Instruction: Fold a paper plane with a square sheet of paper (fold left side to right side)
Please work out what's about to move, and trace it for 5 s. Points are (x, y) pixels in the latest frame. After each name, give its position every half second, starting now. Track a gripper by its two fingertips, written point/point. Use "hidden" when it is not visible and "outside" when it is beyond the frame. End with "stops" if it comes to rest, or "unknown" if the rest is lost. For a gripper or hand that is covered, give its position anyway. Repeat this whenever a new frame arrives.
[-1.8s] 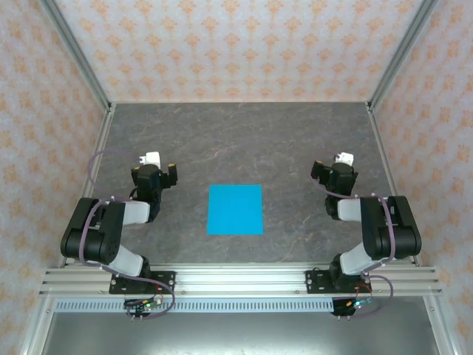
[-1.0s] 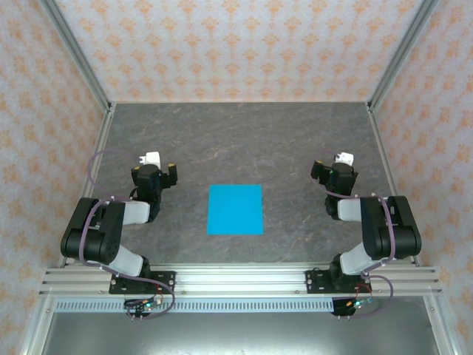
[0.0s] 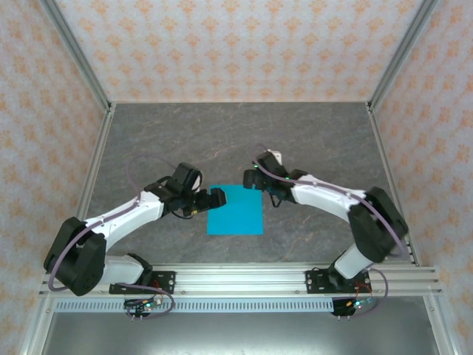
blue square paper: (235, 209) (235, 209) (236, 209) (236, 209) (235, 207) (241, 196) (246, 178) (245, 167) (244, 165) (250, 170) (249, 189)
robot's left gripper: (202, 208)/(223, 201) (215, 224)/(234, 216) (215, 224)/(235, 217) (215, 223)/(235, 216) (203, 211)/(222, 201) (195, 191)/(207, 178) (211, 155)/(218, 154) (227, 157)/(232, 162) (232, 160)/(232, 160) (240, 166)/(240, 166) (235, 185)/(235, 185)
robot's right gripper: (251, 178)/(276, 179) (242, 186)/(267, 186) (236, 195)/(261, 194) (232, 201)/(253, 199) (239, 202)/(247, 202) (244, 188)/(249, 189) (255, 150)/(256, 150) (249, 163)/(249, 161) (253, 156)/(254, 154) (267, 155)/(284, 155) (265, 184)/(269, 185)

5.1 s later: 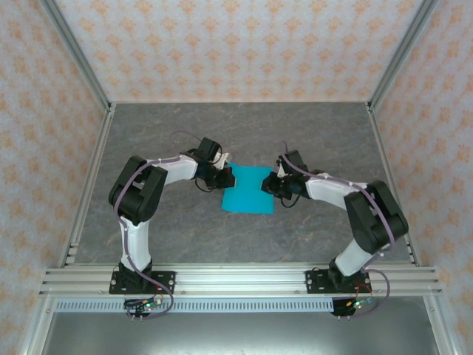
blue square paper: (249, 189) (250, 187) (258, 188) (258, 188) (258, 188) (259, 186) stops
robot's left gripper: (234, 186)/(234, 186) (237, 179)/(242, 178) (250, 180)/(258, 177) (251, 181)/(258, 178) (252, 181)/(256, 179) (245, 180)/(254, 177) (242, 180)/(253, 178) (247, 184)/(257, 183) stops
robot's right gripper: (263, 188)/(266, 189) (262, 187)/(265, 189) (260, 186)/(264, 188) (265, 171)/(273, 177) (261, 172)/(265, 177) (265, 172)/(266, 173) (271, 180)/(272, 181) (272, 182)/(275, 183) (278, 170)/(289, 175) (288, 174)/(300, 178) (289, 178)/(301, 183)

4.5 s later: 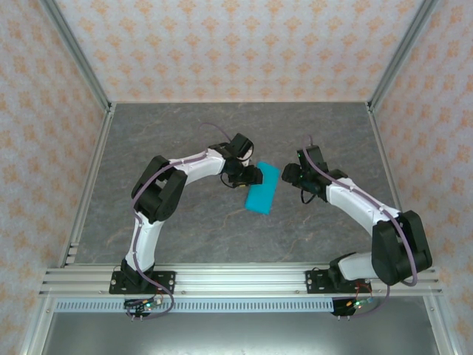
robot's left gripper: (248, 185)/(259, 184) (248, 185)/(260, 184) (248, 185)/(260, 184) (248, 185)/(260, 184) (248, 185)/(260, 185) (248, 185)/(260, 185) (248, 185)/(260, 185) (248, 185)/(260, 185) (248, 185)/(260, 185) (247, 184)/(260, 184) (251, 173)/(257, 171)
robot's right gripper: (288, 174)/(300, 178) (289, 178)/(301, 183) (289, 178)/(302, 183) (288, 181)/(301, 186) (287, 181)/(299, 186) (281, 183)/(293, 188) (279, 182)/(287, 186) (275, 187)/(275, 187) (271, 188)/(272, 188) stops

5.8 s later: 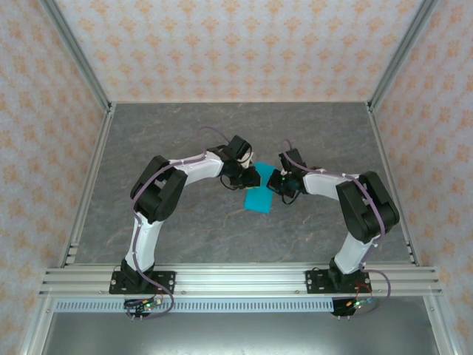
robot's left gripper: (255, 186)/(258, 186) (248, 188)/(251, 188) (250, 180)/(252, 179) (257, 186)/(259, 186) (257, 187)/(259, 187) (258, 187)/(259, 187) (257, 190)/(258, 190) (252, 203)/(253, 203) (245, 212)/(247, 212) (256, 191)/(258, 191) (254, 194)/(256, 194)
robot's right gripper: (270, 187)/(271, 188) (270, 187)/(271, 188) (270, 187)/(270, 188) (270, 187)/(270, 188) (270, 175)/(271, 175) (263, 174)/(263, 175) (264, 176)/(264, 176) (264, 176)/(264, 177) (263, 177)/(264, 177) (263, 177)/(263, 177) (263, 168)/(264, 168)

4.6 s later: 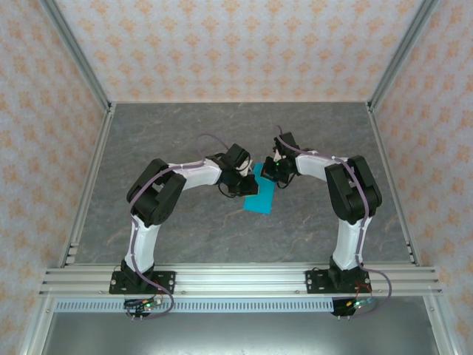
blue square paper: (261, 188) (261, 187) (261, 187) (261, 187) (262, 187) (263, 186) (263, 185) (265, 187) (268, 194) stops
robot's left gripper: (255, 194)/(256, 194) (254, 194)/(256, 194) (254, 194)/(256, 194) (257, 189)/(259, 189) (256, 184)/(258, 183) (258, 176)/(260, 175) (259, 167)/(261, 167) (255, 160)/(257, 159) (231, 156)/(234, 155) (253, 181)/(256, 180) (257, 189)/(259, 188)
robot's right gripper: (263, 176)/(263, 177) (265, 162)/(265, 162) (261, 201)/(261, 201) (262, 204)/(262, 204) (262, 204)/(262, 204) (263, 203)/(264, 203) (263, 202)/(264, 202) (265, 203)/(266, 203) (274, 214)/(277, 214) (285, 183)/(295, 189) (284, 188)/(294, 195)

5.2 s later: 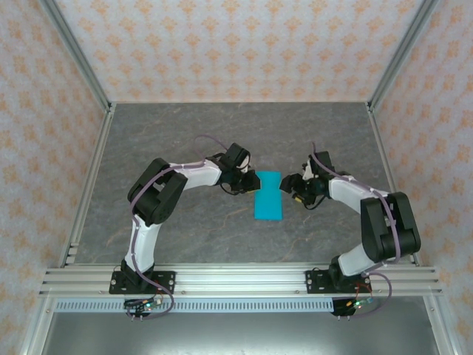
robot's left gripper: (256, 189)/(259, 188) (256, 189)/(259, 189) (256, 189)/(259, 189) (256, 189)/(259, 189) (256, 189)/(259, 189) (255, 188)/(259, 187) (240, 182)/(250, 181) (237, 203)/(250, 208) (265, 210)/(279, 221) (273, 208)/(286, 220) (268, 206)/(278, 216)
robot's right gripper: (282, 189)/(293, 196) (276, 194)/(285, 200) (275, 202)/(284, 208) (273, 203)/(282, 209) (270, 200)/(278, 206) (271, 192)/(278, 198) (270, 185)/(277, 191) (270, 182)/(277, 187) stops

